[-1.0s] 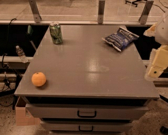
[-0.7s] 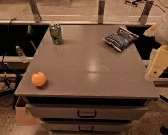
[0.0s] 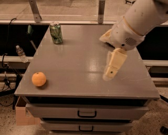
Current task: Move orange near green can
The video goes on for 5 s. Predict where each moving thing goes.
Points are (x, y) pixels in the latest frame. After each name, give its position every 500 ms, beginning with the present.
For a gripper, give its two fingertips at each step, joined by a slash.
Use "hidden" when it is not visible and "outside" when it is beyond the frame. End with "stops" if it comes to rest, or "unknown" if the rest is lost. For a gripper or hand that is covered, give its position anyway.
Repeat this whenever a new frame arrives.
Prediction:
orange: (39, 79) (39, 79) (39, 79) (39, 79) (39, 79) (39, 79) (39, 79) (44, 74) (57, 63) (60, 63) (61, 62)
robot gripper: (106, 79)/(100, 39) (89, 81)/(83, 42) (71, 83)/(66, 44) (57, 88)/(52, 49) (45, 90)/(41, 53) (40, 92)/(37, 60) (36, 87)/(35, 70) (40, 80)/(40, 67) (53, 69)/(55, 57) (56, 70)/(57, 57) (56, 67)/(58, 55)

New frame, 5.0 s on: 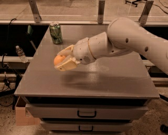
orange: (61, 62) (67, 43) (70, 28) (73, 27) (77, 29) (73, 33) (69, 36) (66, 38) stops
robot gripper: (56, 67)/(58, 55) (62, 49)/(64, 37) (66, 34)/(68, 23) (69, 32)/(71, 22) (73, 33)/(76, 25) (70, 37)/(73, 28) (65, 40)/(68, 32) (62, 41)/(65, 34) (62, 42)/(66, 34) (63, 46)/(69, 32) (64, 48)/(73, 28)

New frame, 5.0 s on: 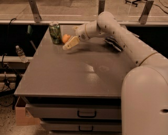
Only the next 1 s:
robot gripper: (64, 48)/(73, 28) (69, 44)/(78, 18) (76, 39)/(88, 2)

